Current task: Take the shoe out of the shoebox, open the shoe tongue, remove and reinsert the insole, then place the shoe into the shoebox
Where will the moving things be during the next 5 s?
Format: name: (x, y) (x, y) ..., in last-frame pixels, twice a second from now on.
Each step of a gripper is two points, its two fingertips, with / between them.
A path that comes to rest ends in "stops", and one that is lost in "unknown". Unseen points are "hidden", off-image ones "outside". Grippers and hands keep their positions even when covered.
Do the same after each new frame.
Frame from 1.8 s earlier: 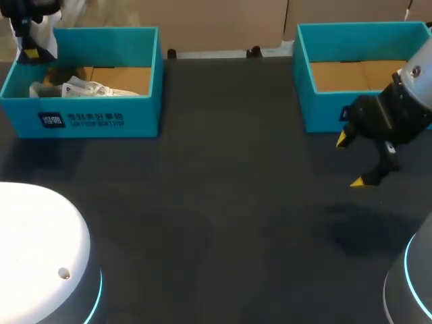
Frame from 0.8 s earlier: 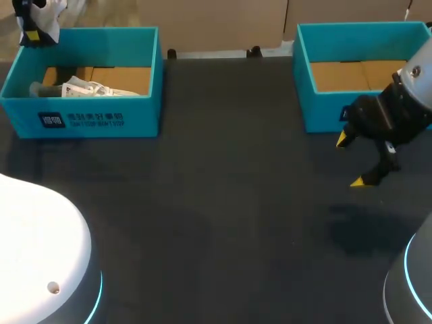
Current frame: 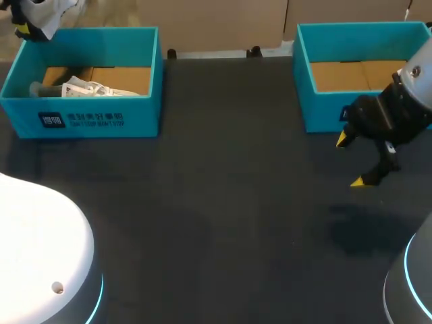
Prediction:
white and beige sneaker: (46, 11) (48, 6) (57, 5) (61, 10) (67, 19) (74, 34) (80, 45) (86, 52) (92, 59) (96, 65) (97, 69)
robot's left gripper: (27, 27)/(24, 31) (13, 17)/(7, 20) (6, 14)/outside (4, 15)/outside (12, 24)/(5, 24) (21, 38)/(14, 38) (30, 50)/(23, 50) (39, 57)/(32, 56) (47, 63)/(41, 63) (51, 70)/(45, 70) (52, 76)/(46, 75)

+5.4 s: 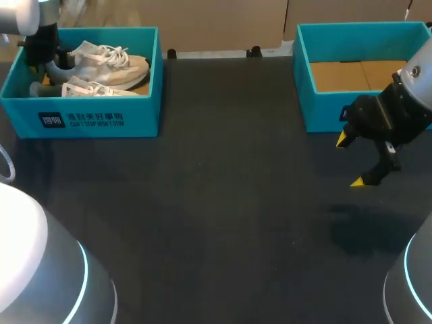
white sneaker with black logo: (86, 102) (86, 102) (86, 102) (86, 102) (86, 102) (86, 102) (86, 102) (86, 102) (85, 101) (84, 97) (79, 84)
robot's left gripper: (61, 74)/(38, 71) (62, 58)/(32, 57) (52, 45)/(22, 43) (51, 46)/(20, 44) (42, 59)/(12, 57) (39, 76)/(17, 73) (42, 89)/(22, 86) (48, 99)/(24, 96) (48, 107)/(28, 105) (38, 107)/(32, 106) (30, 91)/(24, 89)

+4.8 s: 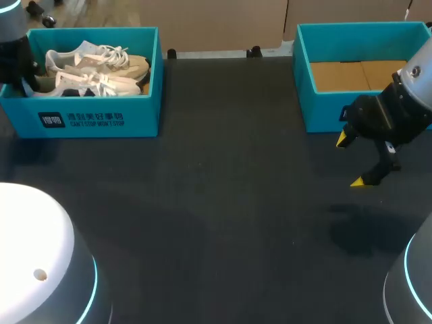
white sneaker with black logo: (82, 90) (74, 70) (67, 50) (64, 42) (63, 36) (76, 40) (98, 51) (121, 61) (150, 81) (180, 110) (207, 137)
robot's left gripper: (34, 100)/(28, 99) (23, 74)/(18, 73) (13, 49)/(7, 48) (6, 39)/(0, 38) (6, 39)/(0, 38) (12, 39)/(6, 38) (25, 48)/(18, 47) (55, 61)/(48, 60) (83, 84)/(76, 83) (110, 113)/(103, 112) (134, 140)/(127, 139)

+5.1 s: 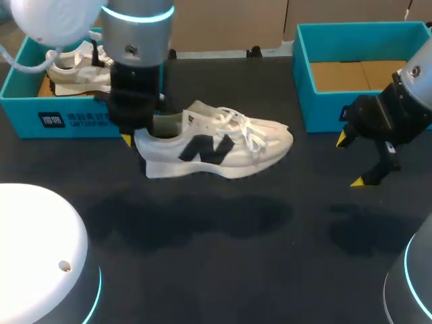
white sneaker with black logo: (212, 142) (219, 151) (225, 158) (225, 157) (227, 167) (231, 185) (234, 204) (236, 209) stops
robot's left gripper: (139, 145)/(132, 144) (151, 160)/(144, 159) (152, 160)/(145, 159) (152, 160)/(145, 159) (153, 174)/(147, 174) (160, 201)/(153, 201) (170, 210)/(164, 210) (173, 214)/(168, 214) (175, 215)/(168, 214) (187, 211)/(159, 210) (192, 197)/(154, 199)

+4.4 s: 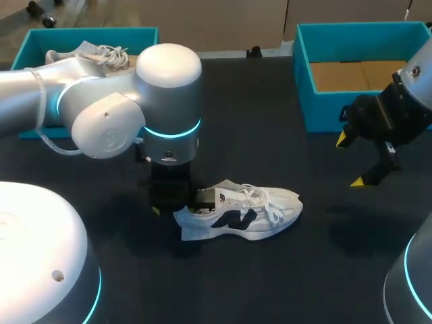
robot's left gripper: (184, 213)/(161, 212) (193, 199)/(155, 201) (184, 184)/(145, 192) (149, 166)/(114, 180) (138, 158)/(109, 177) (132, 157)/(103, 181) (117, 159)/(92, 192) (109, 172)/(93, 208) (107, 174)/(94, 211) (112, 186)/(106, 221) (117, 202)/(116, 234)

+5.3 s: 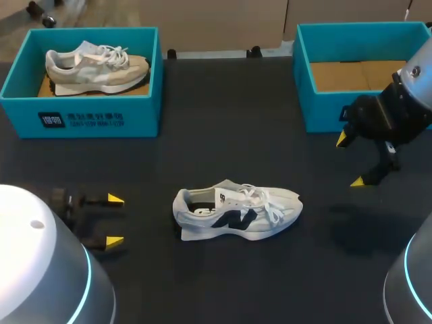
robot's left gripper: (122, 206)/(122, 238) (123, 205)/(123, 237) (124, 202)/(124, 233) (147, 199)/(148, 231) (169, 200)/(170, 232) (182, 203)/(185, 235) (188, 200)/(193, 233) (191, 198)/(194, 230) (194, 201)/(195, 227) stops

